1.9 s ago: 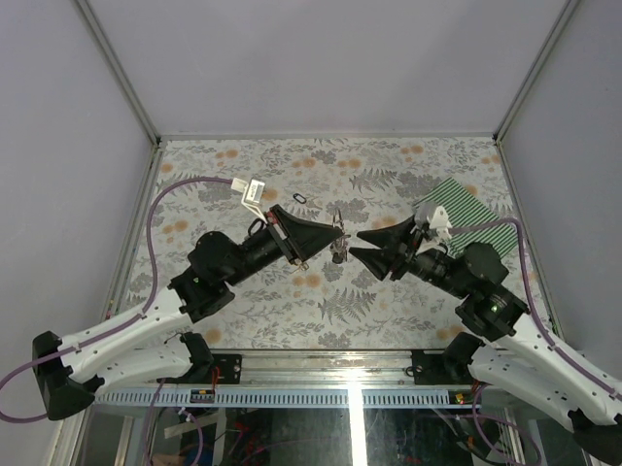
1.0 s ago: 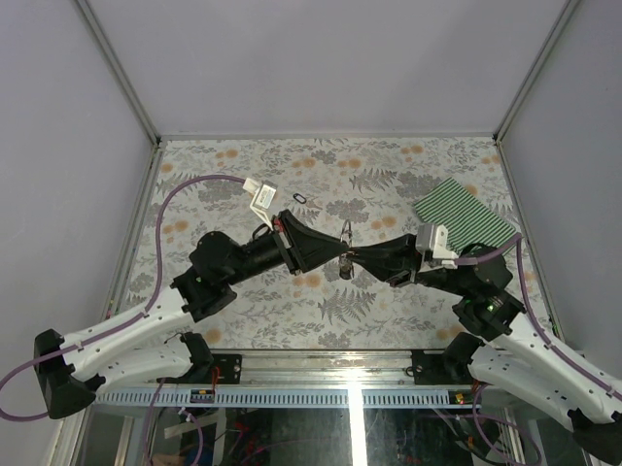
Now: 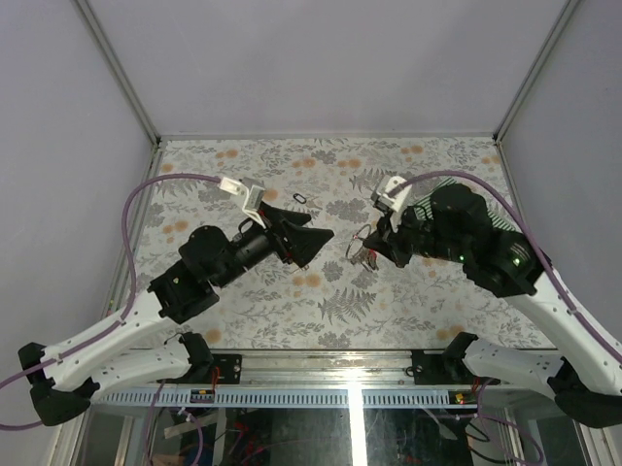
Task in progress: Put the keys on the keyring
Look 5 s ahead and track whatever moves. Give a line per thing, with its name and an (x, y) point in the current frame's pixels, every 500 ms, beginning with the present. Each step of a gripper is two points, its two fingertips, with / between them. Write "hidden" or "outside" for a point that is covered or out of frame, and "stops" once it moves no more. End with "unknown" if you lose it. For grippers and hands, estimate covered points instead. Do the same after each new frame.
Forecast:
large metal keyring with keys: (361, 249) (351, 254) (342, 261) (345, 262) (350, 264) hidden hidden (352, 263) stops
robot's left gripper: (312, 217)/(333, 231) (311, 228)/(336, 257) (339, 240)/(360, 272) (349, 242)/(360, 260) (354, 249)/(360, 259) (359, 254)/(361, 258) (358, 255)/(360, 259) (355, 249)/(357, 253) stops
robot's right gripper: (365, 242)/(365, 242) (369, 244)/(369, 244) (362, 249)/(362, 249) (361, 253)/(361, 253) (361, 260)/(361, 260) (362, 263)/(362, 263) (359, 262)/(365, 256) (371, 248)/(381, 238) (357, 242)/(366, 235) (354, 242)/(359, 238) (352, 244)/(353, 244)

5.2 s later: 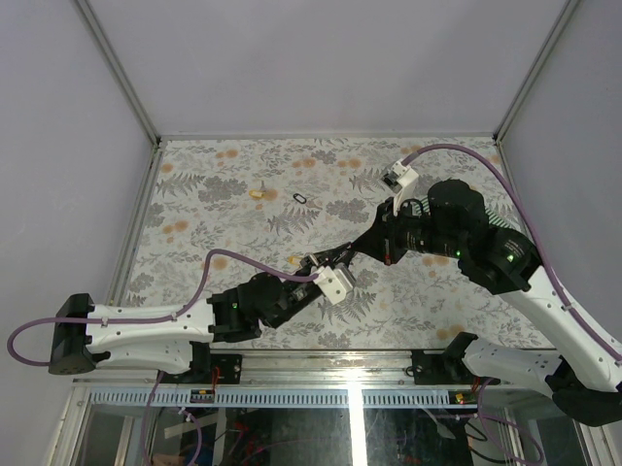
large metal keyring with keys: (349, 259) (349, 260) (349, 260) (346, 259) (323, 255) (280, 249) (272, 258) (269, 265) (275, 268) (272, 268) (270, 266)
robot's left gripper: (352, 245)/(355, 249) (352, 244)/(356, 250) (354, 247)/(355, 248) (349, 243)/(351, 245) (330, 227)/(331, 228) (281, 216)/(283, 217) (271, 228)/(273, 229) (275, 233)/(276, 234) (275, 234)/(277, 235) (275, 237)/(277, 238) (272, 231)/(274, 232)
robot's right gripper: (353, 244)/(353, 244) (354, 244)/(354, 244) (354, 244)/(355, 243) (371, 237)/(380, 228) (360, 247)/(379, 238) (336, 256)/(354, 249) (323, 240)/(336, 239) (311, 260)/(321, 262) (306, 255)/(315, 257) (307, 260)/(314, 262) (306, 261)/(310, 262)

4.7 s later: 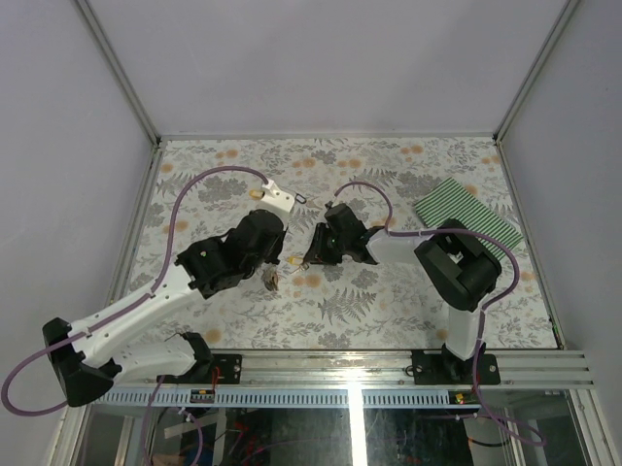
large metal keyring with keys: (271, 268) (268, 264) (267, 262) (269, 253) (287, 253) (321, 267) (325, 259) (329, 258) stops
key with yellow tag: (297, 263) (297, 263) (296, 263) (314, 252) (339, 243) (361, 245) (355, 244) (349, 243) stops
robot's left gripper: (274, 236)/(276, 237) (271, 232)/(272, 232) (269, 231)/(270, 232) (269, 228)/(270, 228) (289, 226)/(290, 227) (325, 241)/(326, 243) (334, 236)/(335, 238) stops
robot's right gripper: (305, 260)/(312, 261) (307, 261)/(308, 262) (306, 258)/(306, 258) (316, 246)/(316, 246) (345, 237)/(345, 237) (364, 241)/(364, 241) (359, 240)/(359, 240) (352, 239)/(352, 239) (346, 239)/(346, 239) stops

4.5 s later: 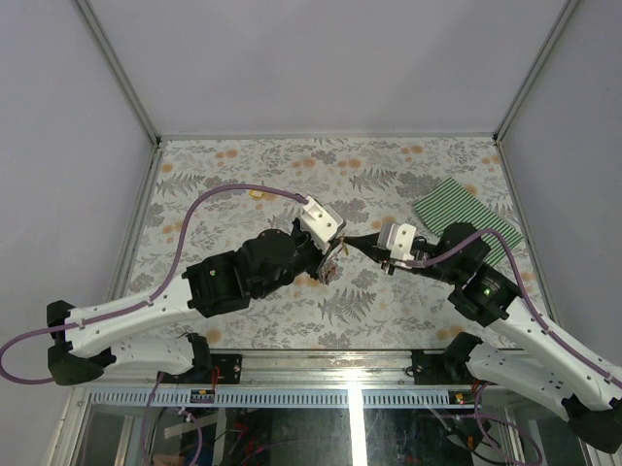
large metal keyring with keys: (329, 259) (331, 260) (332, 260) (333, 261) (335, 265) (335, 268) (337, 274) (341, 286) stops
key with yellow tag: (344, 245) (345, 243) (346, 241) (347, 239) (349, 243) (349, 246) (351, 253) (355, 269) (354, 275) (354, 268) (353, 266)
robot's left gripper: (338, 238)/(339, 240) (338, 238)/(339, 239) (338, 239)/(340, 240) (341, 242)/(342, 243) (343, 246)/(345, 247) (343, 251)/(344, 252) (346, 257)/(347, 259) (353, 270)/(353, 272) stops
robot's right gripper: (344, 239)/(344, 239) (347, 234)/(347, 234) (349, 229)/(349, 229) (351, 229)/(351, 229) (348, 230)/(348, 229) (346, 236)/(352, 223) (350, 245)/(353, 235) (359, 256)/(363, 238) (371, 258)/(376, 239) (367, 292)/(371, 266) (356, 291)/(360, 270)

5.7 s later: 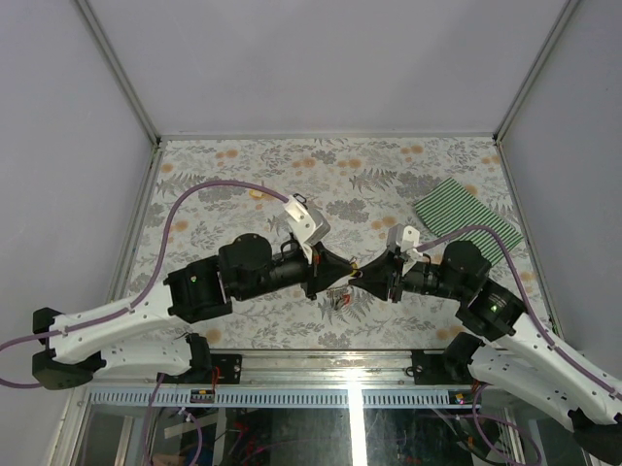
key with yellow tag: (354, 268) (348, 279) (346, 285) (347, 286) (345, 290) (346, 288) (340, 299) (344, 307) (344, 308) (344, 308) (346, 300)
robot's left gripper: (352, 266)/(353, 267) (350, 263)/(353, 267) (349, 258)/(355, 267) (332, 265)/(340, 282) (333, 271)/(339, 285) (340, 282)/(340, 284) (334, 281)/(334, 282) (337, 284)/(337, 285) (341, 286)/(341, 288) (341, 286)/(342, 287) (342, 278)/(344, 284)
robot's right gripper: (349, 280)/(350, 274) (349, 280)/(349, 280) (348, 282)/(348, 282) (349, 281)/(349, 281) (348, 285)/(348, 285) (349, 287)/(350, 278) (370, 288)/(376, 268) (356, 285)/(361, 263) (346, 280)/(348, 262) (348, 277)/(350, 260) (349, 271)/(349, 271)

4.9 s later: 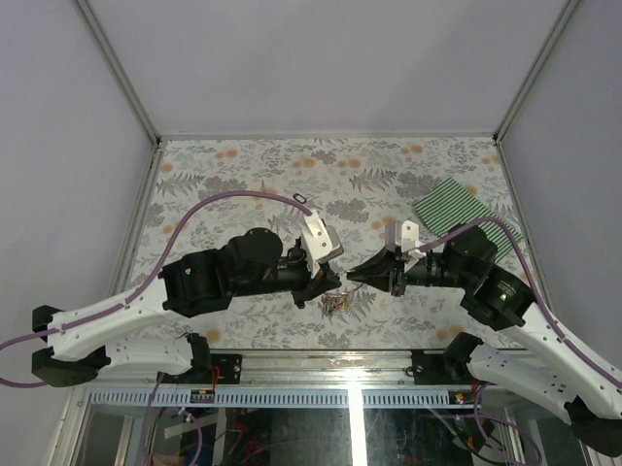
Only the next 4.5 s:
large metal keyring with keys: (342, 289) (356, 260) (371, 241) (373, 235) (372, 235) (372, 235) (373, 235) (372, 235) stops
key with yellow tag: (342, 304) (360, 281) (373, 268) stops
robot's left gripper: (342, 283)/(342, 284) (313, 232)/(332, 252) (305, 225)/(327, 244) (316, 219)/(337, 239) (329, 223)/(348, 244) (334, 226)/(352, 245) (335, 225)/(353, 244) (338, 224)/(355, 242) (341, 225)/(352, 237) (340, 223)/(353, 237)
robot's right gripper: (347, 273)/(347, 273) (363, 247)/(363, 247) (379, 225)/(379, 225) (381, 220)/(381, 220) stops

